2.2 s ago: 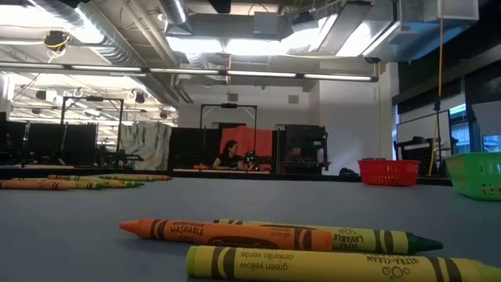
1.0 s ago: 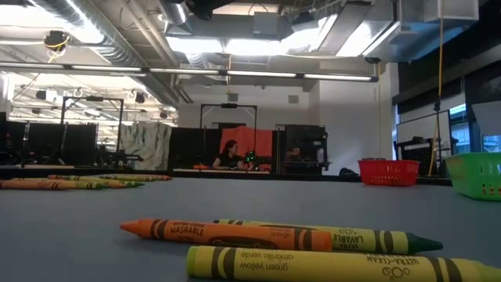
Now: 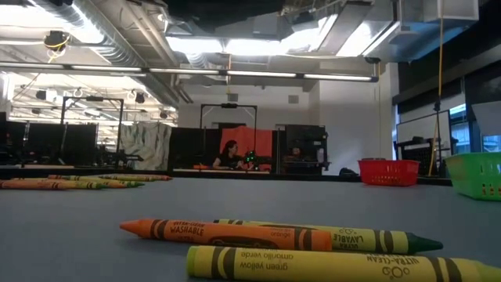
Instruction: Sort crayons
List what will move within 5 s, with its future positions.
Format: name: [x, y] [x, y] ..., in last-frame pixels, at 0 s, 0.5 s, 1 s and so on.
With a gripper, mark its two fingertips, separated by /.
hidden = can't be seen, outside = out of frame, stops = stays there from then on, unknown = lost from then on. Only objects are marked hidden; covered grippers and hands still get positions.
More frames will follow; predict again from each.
dark green crayon: [328, 236] [328, 236] [328, 236] [328, 236] [310, 227] [299, 187] [348, 111] [374, 107] [382, 138] hidden hidden
orange crayon: [227, 234] [227, 234] [227, 234] [227, 234] [222, 237] [214, 243] stops
robot's left gripper: [285, 3]/outside [285, 2]/outside [267, 21]/[264, 13] [266, 27]/[263, 18] stops
robot's right gripper: outside outside/[469, 25] [359, 122]/[331, 138] [381, 235]/[349, 226] [345, 239]/[341, 236] [327, 178]/[326, 177] [374, 104]/[374, 104] [391, 104]/[392, 103] [384, 141]/[385, 141] [393, 157]/[397, 156] [338, 119]/[346, 123]

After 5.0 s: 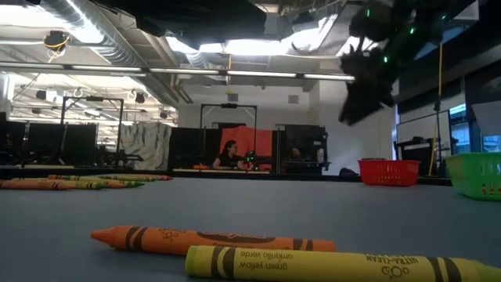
orange crayon: [214, 243] [214, 243] [217, 242] [220, 242] [229, 236] [255, 123] [273, 66] [279, 51] [276, 51] [338, 71] [419, 94]
green-yellow crayon: [346, 267] [346, 267] [346, 267] [346, 267] [346, 273] stops
robot's left gripper: [266, 30]/[264, 20] [236, 39]/[219, 21] [191, 140]/[158, 128] [195, 243]/[158, 255] [185, 253]/[183, 253] [231, 127]/[231, 127] [256, 59]/[256, 58] [261, 55]/[261, 55] [261, 55]/[262, 54] [247, 70]/[246, 63] [246, 73]/[244, 66]
robot's right gripper: [338, 119]/[346, 123] [318, 64]/[315, 79] [316, 64]/[308, 82] [314, 67]/[307, 84] [315, 69]/[307, 85] [321, 63]/[309, 86] [306, 24]/[288, 66] [284, 42]/[278, 60] [282, 51]/[281, 54] [344, 73]/[343, 74] [445, 91]/[444, 92]

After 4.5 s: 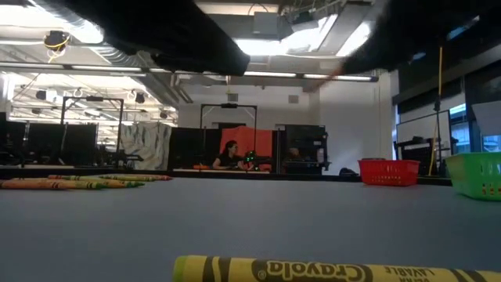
orange crayon: [338, 71] [419, 94] [485, 118] [490, 137] hidden hidden hidden hidden hidden hidden hidden
green-yellow crayon: [346, 277] [346, 277] [346, 277] [346, 277] [346, 277] [346, 277] [346, 277] [346, 277] [342, 270] [332, 251] [330, 177]
robot's left gripper: [247, 70]/[246, 63] [246, 73]/[244, 66] [244, 74]/[242, 68] [244, 75]/[242, 68] [245, 75]/[242, 68] [245, 74]/[242, 68] [236, 62]/[231, 54] [233, 59]/[229, 47] [227, 57]/[223, 40] [244, 22]/outside outside
robot's right gripper: [344, 73]/[343, 74] [445, 91]/[444, 92] [493, 117]/[492, 116] [495, 142]/[493, 135] [412, 91]/[404, 103] [394, 54]/[362, 89] [441, 82]/[364, 129] [470, 225]/[342, 223] outside outside/[362, 279] [356, 140]/[353, 139]

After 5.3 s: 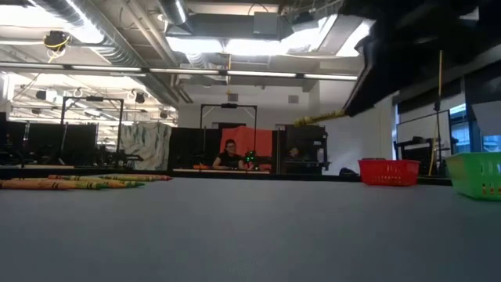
green-yellow crayon: [330, 116] [361, 134] [385, 149] hidden hidden hidden hidden hidden hidden hidden hidden
robot's left gripper: outside [207, 42]/[205, 38] [200, 46]/[200, 47] [204, 52]/[205, 55] [204, 70]/[206, 72] [184, 103]/[186, 105] [171, 145]/[170, 146] [167, 170]/[165, 171] [168, 172]/[166, 172] [164, 176]/[161, 178] [164, 179]/[161, 180]
robot's right gripper: [347, 114]/[346, 113] [369, 125]/[370, 125] [388, 149]/[390, 148] [381, 148]/[389, 145] [322, 106]/[334, 105] [290, 68]/[295, 73] [291, 61]/[291, 66] [293, 69]/[293, 73] stops

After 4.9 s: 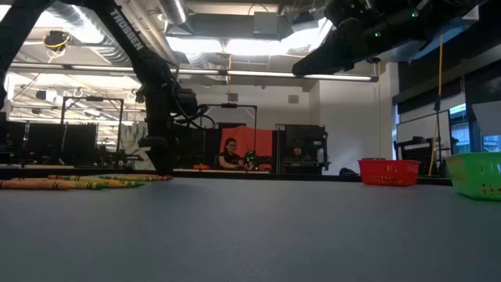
orange crayon: hidden hidden [163, 168] [196, 94] [222, 72] [248, 50] [255, 46] [256, 46] [311, 68] [380, 94] hidden
robot's left gripper: [165, 176]/[162, 178] [162, 182]/[161, 183] [169, 164]/[169, 164] [208, 88]/[208, 88] [243, 49]/[243, 49] [254, 26]/[254, 26] [260, 26]/[260, 26] [260, 27]/[260, 27] [257, 42]/[256, 40] [252, 56]/[253, 55] [252, 56]/[253, 55]
robot's right gripper: [293, 68]/[293, 72] [293, 68]/[293, 72] [297, 83]/[300, 86] [300, 89]/[305, 91] [290, 65]/[292, 72] [265, 51]/[266, 60] [255, 46]/[255, 53] [247, 52]/[246, 53] [271, 74]/[271, 74] [362, 102]/[362, 103] [472, 123]/[473, 124]

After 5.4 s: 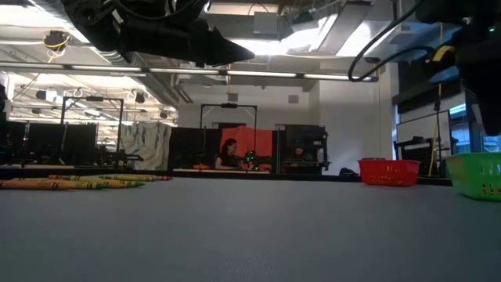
robot's left gripper: [252, 57]/[253, 56] [252, 57]/[253, 57] [218, 95]/[220, 97] [175, 125]/[177, 127] [158, 151]/[157, 153] [147, 170]/[145, 172] [149, 172]/[147, 173] [149, 177]/[146, 178] [145, 181]/[145, 181] [148, 180]/[148, 180] [177, 144]/[177, 145]
robot's right gripper: [494, 135]/[495, 135] [461, 127]/[463, 132] [341, 69]/[341, 75] [315, 61]/[316, 66] [310, 63]/[309, 68] [302, 66]/[301, 71] stops

